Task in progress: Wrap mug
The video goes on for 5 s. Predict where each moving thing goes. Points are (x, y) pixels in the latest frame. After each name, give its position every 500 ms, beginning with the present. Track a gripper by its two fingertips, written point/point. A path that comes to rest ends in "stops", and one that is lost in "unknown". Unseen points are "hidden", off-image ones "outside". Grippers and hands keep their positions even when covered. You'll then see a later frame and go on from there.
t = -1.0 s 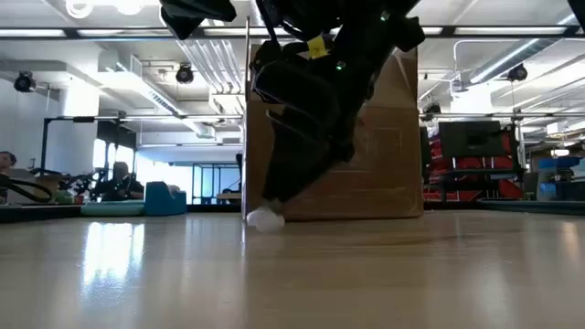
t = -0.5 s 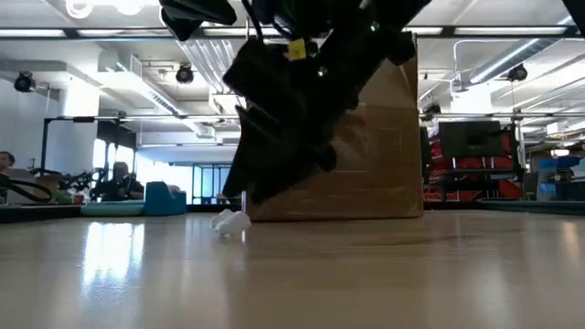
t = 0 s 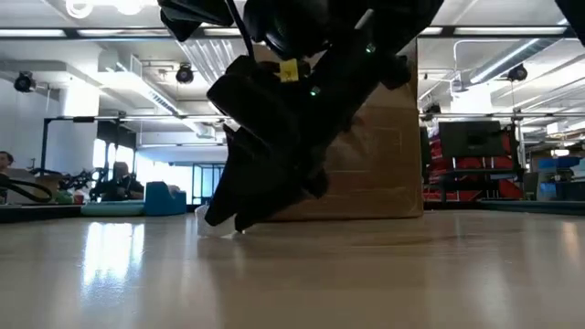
left gripper: (232, 23)/(181, 41) (233, 19)/(182, 39) (234, 15)/(183, 36) (234, 12)/(183, 34) (233, 12)/(183, 34) (230, 13)/(180, 36) (216, 23)/(168, 52) (200, 60)/(150, 96) (175, 81)/(133, 125) (192, 80)/(148, 127) (258, 107)/(199, 141)
right gripper: (210, 225)/(239, 230) outside outside outside outside (366, 16)/(409, 21) (428, 31)/(459, 67) (450, 55)/(477, 97) (452, 81)/(487, 122) (437, 109)/(460, 128) (429, 131)/(436, 134)

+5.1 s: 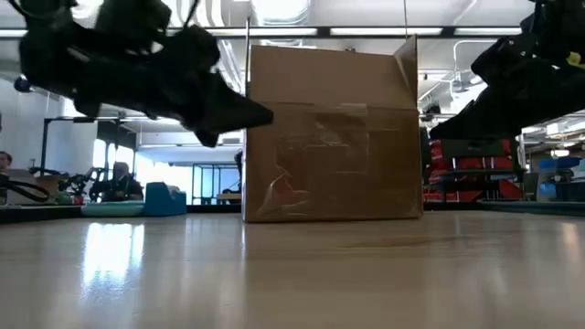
brown cardboard box: (333, 133) (321, 135) stops
left gripper: (273, 117)/(211, 147) (271, 150)/(207, 161) (274, 147)/(210, 160) (251, 117)/(194, 139) (228, 86)/(178, 119) (202, 70)/(158, 109) (168, 109)/(123, 143) (153, 89)/(115, 137) (145, 81)/(111, 134) (148, 89)/(111, 136) (151, 103)/(113, 143)
right gripper: (430, 134)/(434, 137) (430, 134)/(434, 137) (405, 126)/(409, 131) (412, 113)/(429, 130) (419, 100)/(449, 129) (428, 92)/(467, 131) (441, 103)/(478, 143) (443, 100)/(478, 142) (447, 100)/(479, 143) (450, 97)/(487, 138) (449, 95)/(492, 134)

